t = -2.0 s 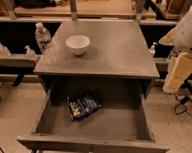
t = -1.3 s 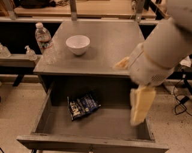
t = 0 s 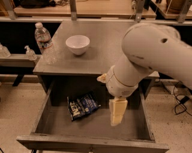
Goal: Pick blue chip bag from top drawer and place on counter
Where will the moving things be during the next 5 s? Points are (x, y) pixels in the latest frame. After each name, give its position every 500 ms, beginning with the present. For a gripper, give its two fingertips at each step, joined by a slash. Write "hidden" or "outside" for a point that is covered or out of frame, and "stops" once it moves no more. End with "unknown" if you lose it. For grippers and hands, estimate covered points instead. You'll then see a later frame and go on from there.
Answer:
robot gripper: (97, 79)/(115, 124) (94, 81)/(109, 123) (91, 83)/(104, 121) (89, 85)/(100, 120) (89, 86)/(100, 120) (90, 88)/(100, 120) (90, 92)/(97, 118) (89, 97)/(93, 115) (90, 98)/(92, 113) (93, 98)/(94, 108) (96, 96)/(97, 107)

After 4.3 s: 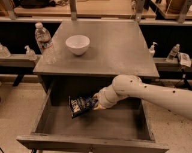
blue chip bag: (83, 106) (85, 105) (91, 105) (92, 103) (96, 96) (101, 87) (107, 75) (116, 58) (129, 48) (129, 53) (127, 59)
robot gripper: (92, 98)/(93, 108) (95, 96)/(96, 108) (100, 95)/(102, 107) (102, 94)/(103, 106) (107, 88)/(107, 101) (113, 79)/(112, 93) (119, 67)/(118, 81) (129, 51)/(127, 65) (140, 43)/(139, 57) (140, 46)/(138, 59) (137, 49)/(136, 62)

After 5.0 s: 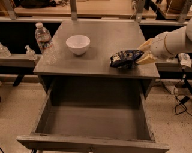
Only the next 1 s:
robot gripper: (137, 49)/(136, 62) (140, 40)/(138, 67) (144, 31)/(140, 71)

